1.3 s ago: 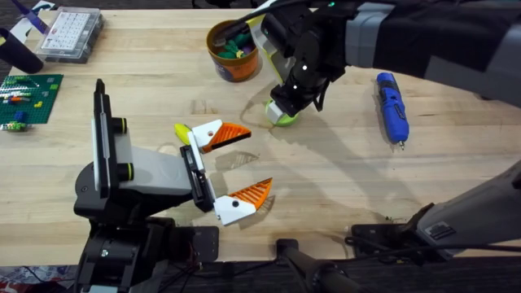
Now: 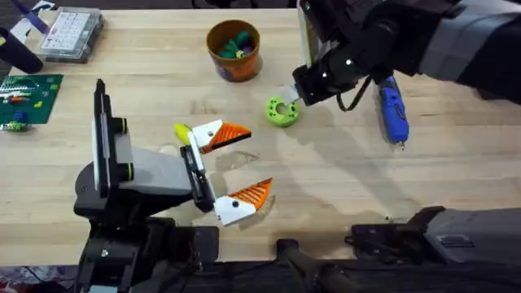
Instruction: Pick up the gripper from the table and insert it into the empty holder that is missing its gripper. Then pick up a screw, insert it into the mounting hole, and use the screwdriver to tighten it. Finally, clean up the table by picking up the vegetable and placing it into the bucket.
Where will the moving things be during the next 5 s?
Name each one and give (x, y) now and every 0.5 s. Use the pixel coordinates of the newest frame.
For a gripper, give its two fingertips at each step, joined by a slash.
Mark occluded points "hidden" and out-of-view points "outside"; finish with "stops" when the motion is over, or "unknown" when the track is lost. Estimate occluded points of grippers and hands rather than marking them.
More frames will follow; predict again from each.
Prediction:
robot's right gripper: (292, 97)/(311, 90) (289, 100)/(307, 93) (286, 102)/(303, 96) (289, 115)/(305, 108) (286, 112)/(301, 104) (285, 113)/(301, 106) (286, 111)/(297, 106) (288, 110)/(295, 107) stops

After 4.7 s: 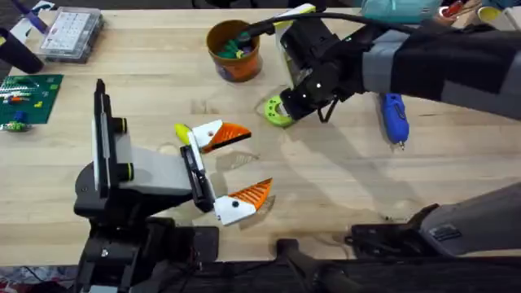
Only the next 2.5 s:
robot's right gripper: (291, 109)/(291, 109) (291, 109)/(291, 109) (294, 91)/(294, 91) (299, 54)/(299, 54) (274, 41)/(274, 41) (225, 95)/(225, 95)

